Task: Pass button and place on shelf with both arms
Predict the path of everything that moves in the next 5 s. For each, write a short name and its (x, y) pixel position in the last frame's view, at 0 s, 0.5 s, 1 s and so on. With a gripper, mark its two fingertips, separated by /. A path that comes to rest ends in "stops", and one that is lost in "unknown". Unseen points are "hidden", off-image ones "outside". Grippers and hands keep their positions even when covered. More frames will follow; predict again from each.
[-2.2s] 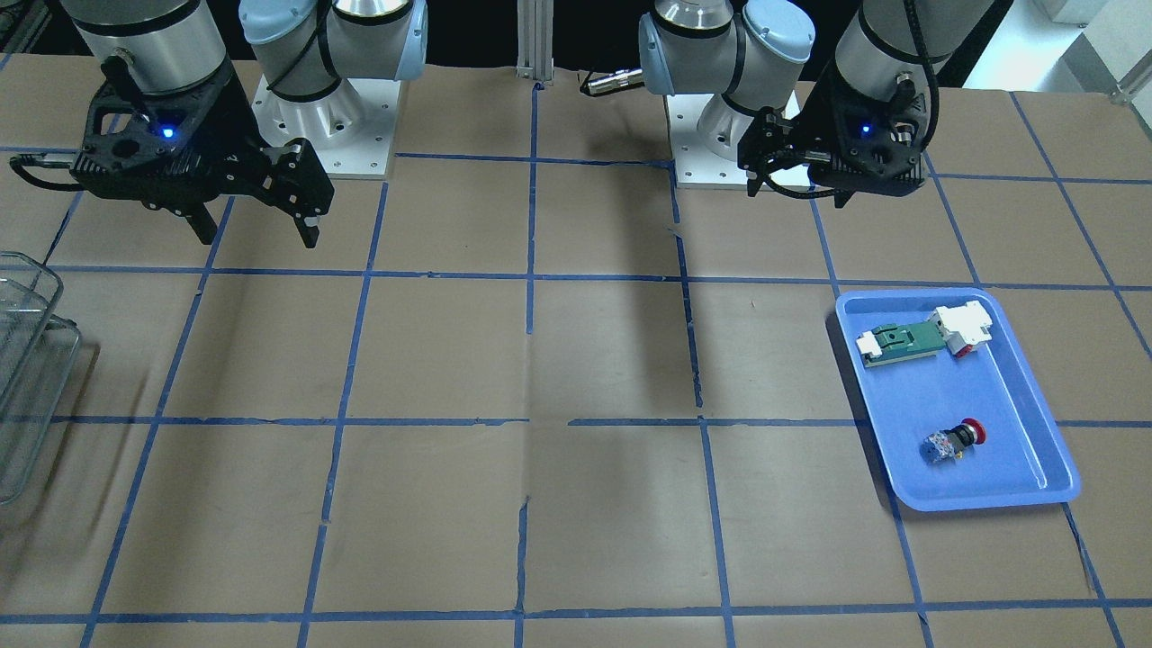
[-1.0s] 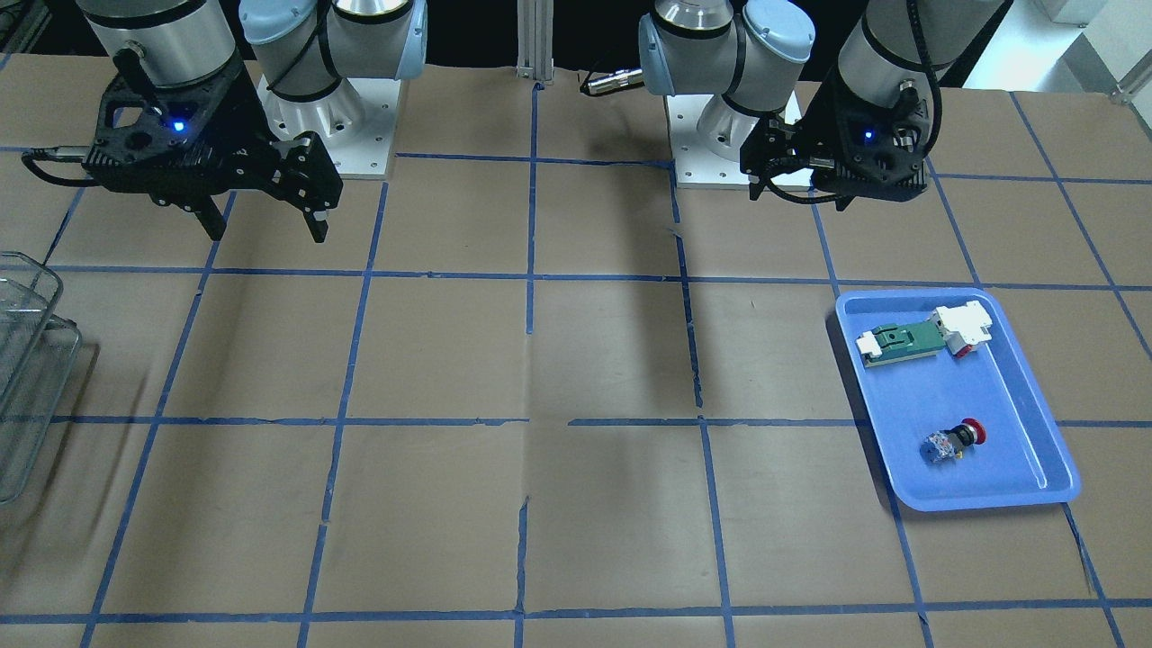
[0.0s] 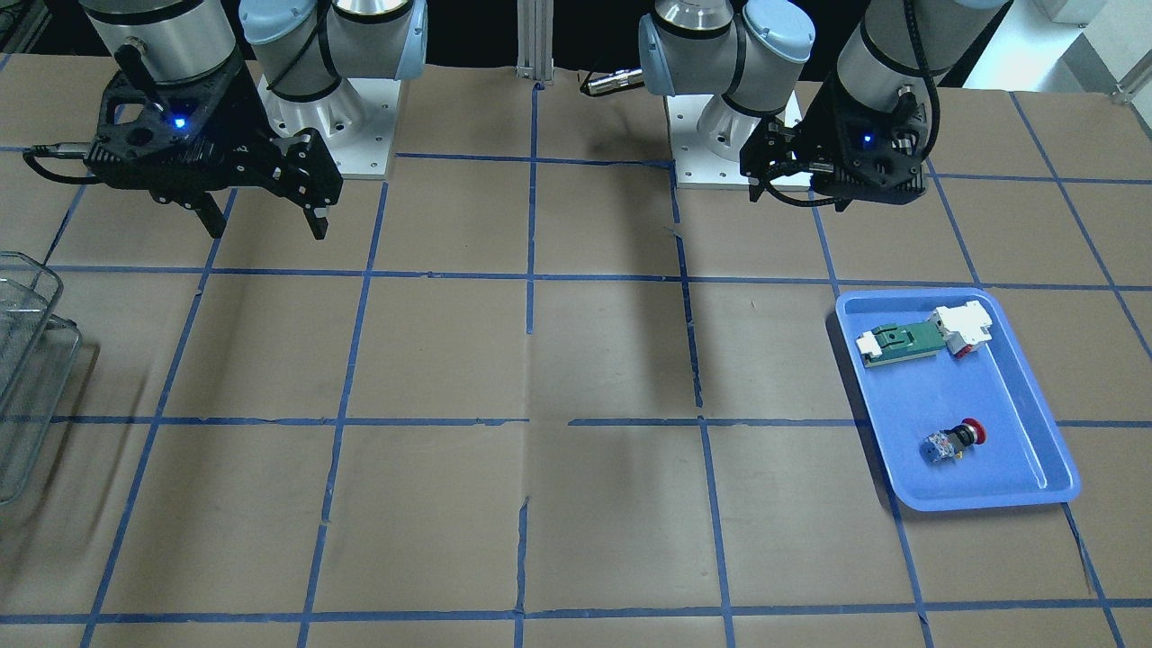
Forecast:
robot's left gripper: (833, 205)/(755, 195) (835, 208)/(757, 199) (952, 232)/(888, 246) (1053, 281)/(1028, 323) (1076, 320)/(1089, 371) (1031, 370)/(1065, 425) (984, 395)/(1025, 451) (965, 396)/(1002, 452) (956, 397)/(993, 453) (950, 401)/(984, 453) (952, 418)/(968, 442)

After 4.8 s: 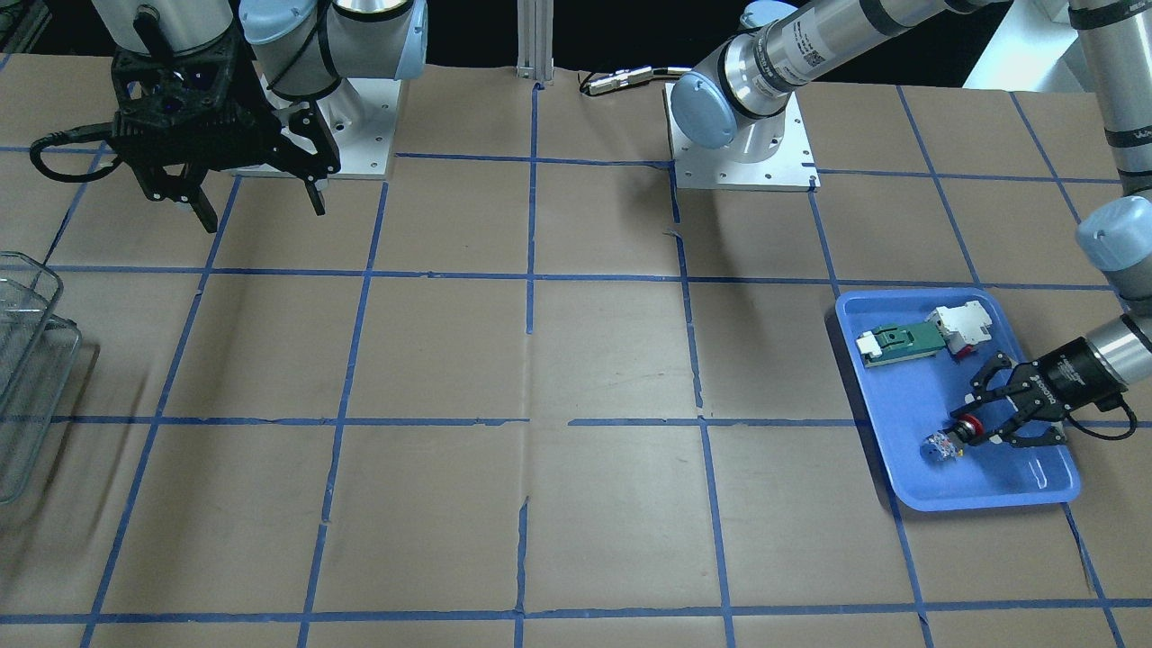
red push button: (954, 439) (966, 433) (901, 407) (791, 369) (691, 333) (596, 296) (500, 260) (457, 244) (444, 237) (442, 230) (441, 224)
robot's left gripper: (950, 412)/(972, 446) (961, 413)/(977, 438) (943, 408)/(955, 435) (823, 365)/(824, 392) (679, 302)/(674, 330) (587, 246)/(577, 274) (525, 235)/(514, 263) (490, 234)/(479, 262) (480, 226)/(469, 253) (479, 216)/(467, 243) (478, 213)/(466, 240)
robot's right gripper: (317, 210)/(218, 225) (314, 207)/(215, 225) (319, 179)/(221, 213) (332, 136)/(255, 189) (332, 89)/(291, 150) (350, 130)/(331, 198) (357, 171)/(349, 244) (400, 164)/(387, 241) (410, 168)/(397, 244) (414, 175)/(402, 251) (432, 186)/(421, 260)

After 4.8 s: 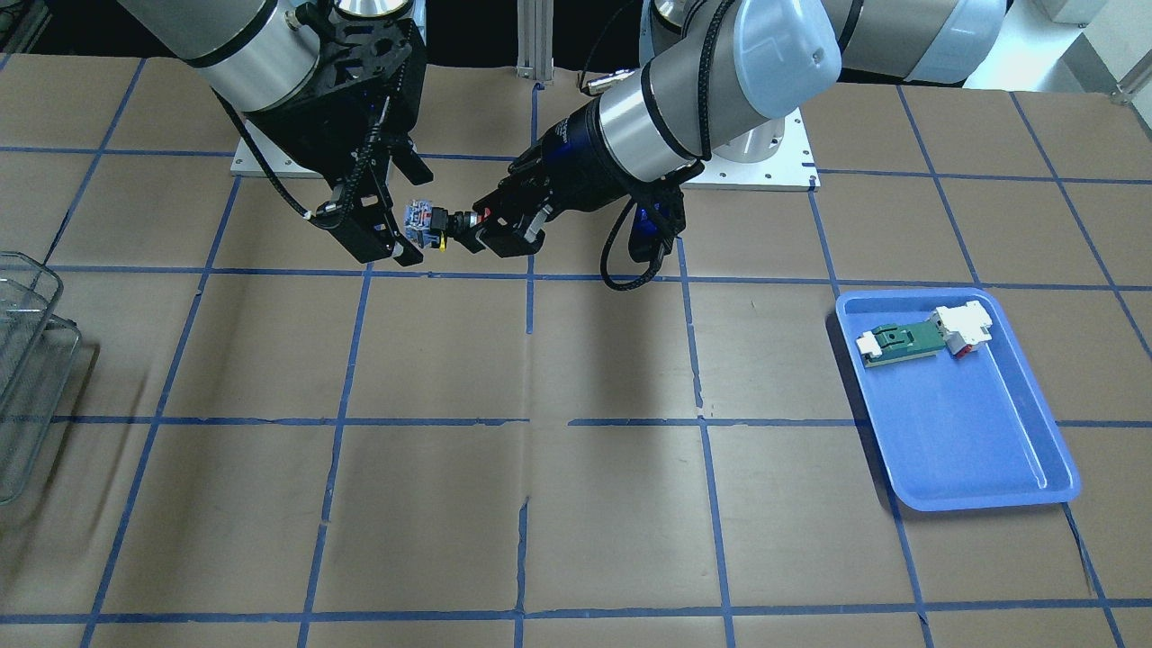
red push button: (441, 225) (441, 222) (440, 220) (431, 222) (421, 225) (402, 227) (216, 233) (30, 239) hidden hidden hidden
robot's left gripper: (478, 214)/(466, 241) (478, 211)/(466, 237) (478, 209)/(465, 236) (478, 208)/(466, 235) (488, 186)/(467, 241) (579, 237)/(560, 297) (766, 298)/(745, 350) (873, 249)/(823, 291) (920, 200)/(848, 232) (899, 197)/(819, 216) (854, 198)/(773, 194)
robot's right gripper: (425, 184)/(414, 258) (435, 188)/(425, 260) (436, 208)/(430, 250) (435, 212)/(432, 244) (434, 208)/(431, 240) (382, 217)/(378, 248) (209, 211)/(197, 243) outside outside outside outside

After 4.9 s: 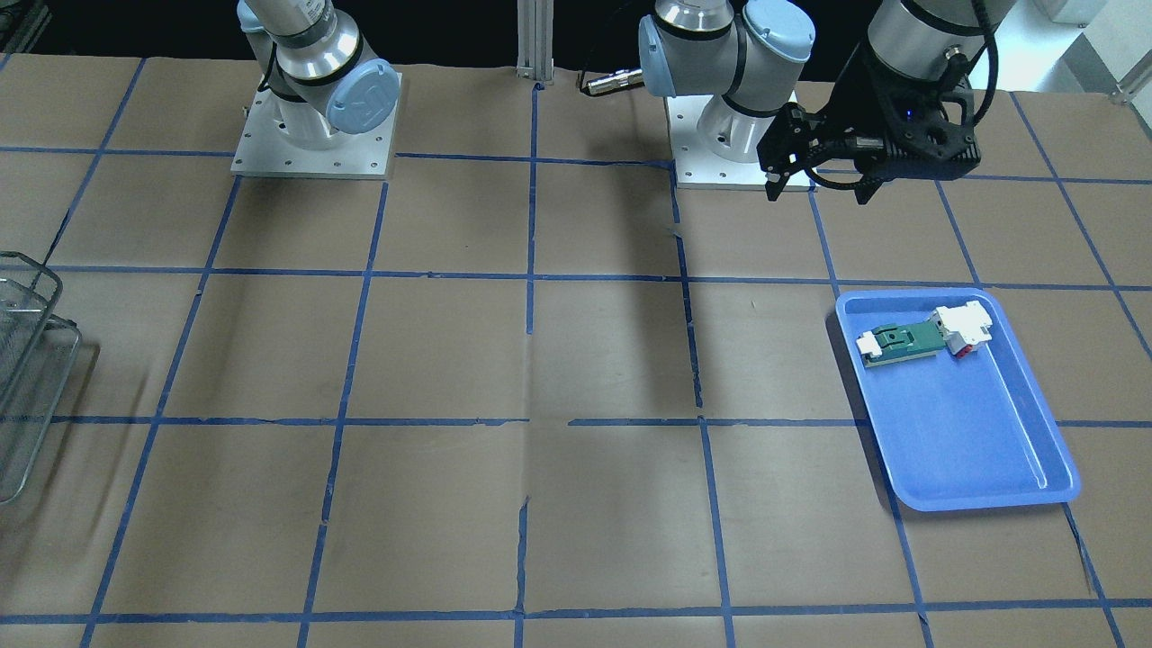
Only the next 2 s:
robot's right gripper: outside outside (210, 205)/(146, 275) (361, 192)/(278, 239) (318, 221)/(222, 237)

